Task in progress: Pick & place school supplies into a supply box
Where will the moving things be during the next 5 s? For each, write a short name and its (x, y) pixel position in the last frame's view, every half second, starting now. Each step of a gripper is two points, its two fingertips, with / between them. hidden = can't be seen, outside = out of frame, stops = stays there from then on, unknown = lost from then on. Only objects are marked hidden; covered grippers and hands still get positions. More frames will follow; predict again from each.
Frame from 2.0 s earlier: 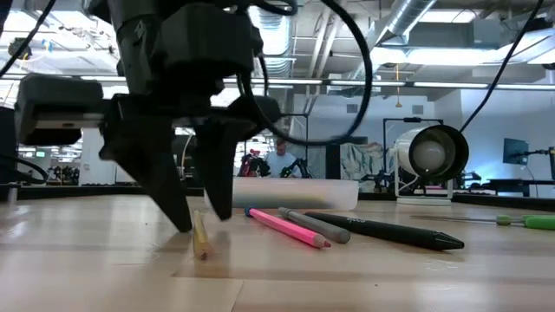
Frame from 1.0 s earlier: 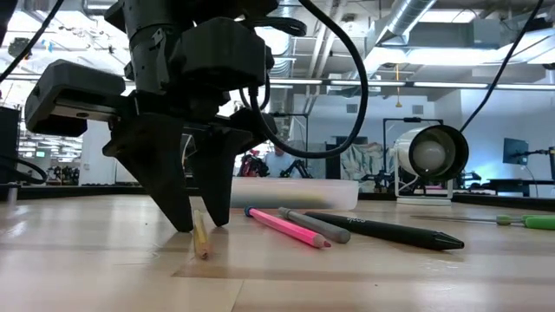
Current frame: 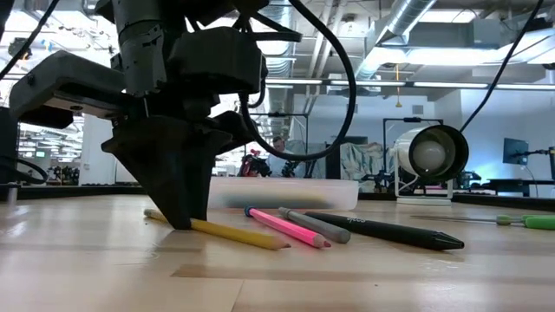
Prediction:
yellow pencil: (210, 228) (188, 225) (159, 224) (145, 224) (143, 223) (132, 221) (105, 212) (78, 204) (128, 182) (181, 156) (244, 129)
robot's left gripper: (162, 255)/(152, 258) (121, 262)/(117, 263) (73, 265)/(68, 266) (80, 260)/(75, 262) (86, 258)/(82, 259) (81, 257)/(77, 259) (91, 242)/(88, 244) (71, 208)/(67, 210) (111, 186)/(109, 188) (171, 169)/(170, 171) (242, 126)/(242, 127)

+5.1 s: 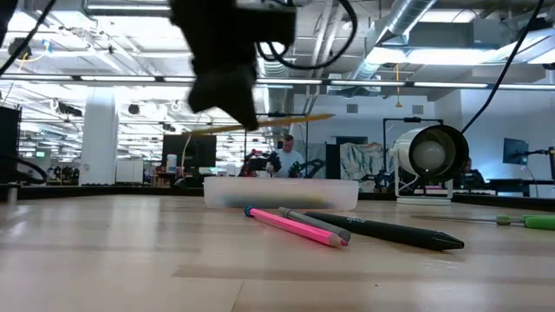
yellow pencil: (258, 125) (279, 152) (282, 163) (282, 167) (280, 187) (279, 199) stops
robot's left gripper: (254, 128)/(254, 129) (277, 156)/(278, 157) (284, 164)/(284, 164) (284, 163)/(285, 164) (281, 160)/(284, 164) (264, 156)/(264, 163) (204, 110)/(195, 124) (58, 2)/(23, 12) outside (111, 3)/(109, 11) outside
robot's right gripper: outside outside outside outside outside outside outside (409, 55)/(408, 50) (453, 24)/(449, 18) (453, 82)/(450, 74) outside

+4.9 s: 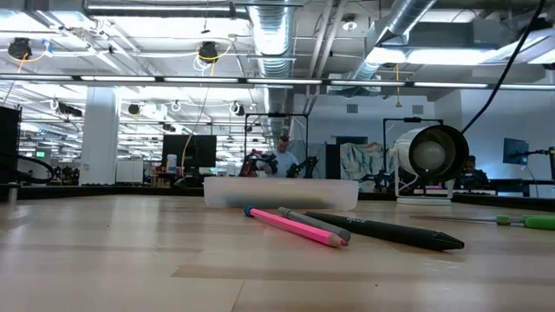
robot's right gripper: outside outside outside outside outside outside/(438, 8) (517, 165)/(506, 170) outside outside outside outside

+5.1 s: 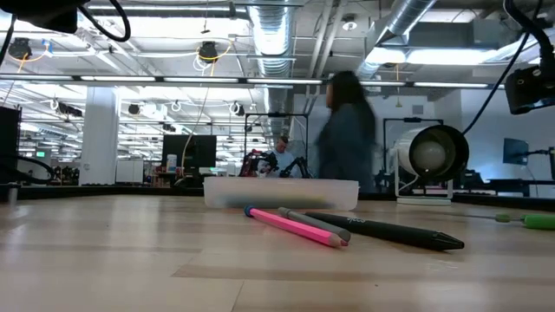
green-handled scissors: (525, 220) (528, 220) (530, 220) (531, 220) (532, 220) (527, 220) (487, 216) (460, 212) (453, 210) (447, 209) (432, 192)
robot's right gripper: outside outside outside outside outside outside outside (531, 232)/(524, 230) (538, 233)/(526, 229) (526, 227)/(513, 224) (517, 222)/(506, 219)

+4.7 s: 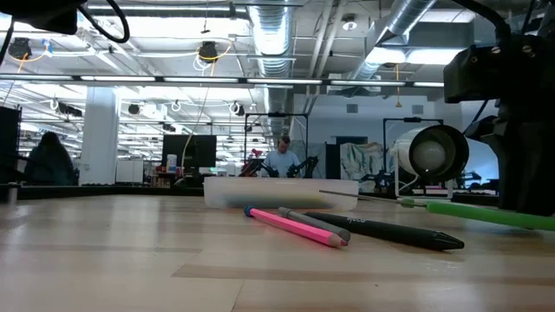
green-handled scissors: (444, 208) (424, 182) (404, 155) (374, 135) (313, 140) (296, 150) (293, 167) (290, 179) (287, 192) stops
robot's left gripper: outside outside outside outside outside outside outside outside outside (89, 15)/(52, 0) (240, 136)/(220, 146)
robot's right gripper: (525, 226)/(513, 223) (516, 221)/(505, 218) (507, 205)/(496, 204) (413, 154)/(409, 153) (325, 146)/(326, 145) (303, 160)/(305, 159) (315, 176)/(317, 174) (317, 178)/(319, 175) (309, 171)/(312, 166) (313, 118)/(314, 116) (356, 64)/(357, 61)

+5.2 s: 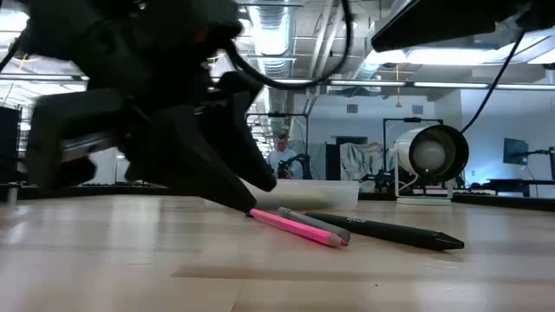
pink colored pencil: (294, 227) (294, 227) (291, 227) (279, 228) (279, 228) (271, 228) (252, 230) (219, 229) (178, 227) (155, 226) (152, 225)
robot's left gripper: (272, 185)/(254, 201) (285, 194)/(267, 204) (283, 201)/(266, 208) (285, 230)/(268, 239) (255, 247)/(237, 257) (226, 258)/(216, 263) (191, 267)/(181, 272) (157, 269)/(147, 275) (114, 263)/(104, 271) (92, 254)/(76, 267) (112, 249)/(87, 269)
robot's right gripper: (374, 47)/(373, 44) (380, 37)/(379, 34) (393, 24)/(391, 21) (395, 19)/(393, 16) stops

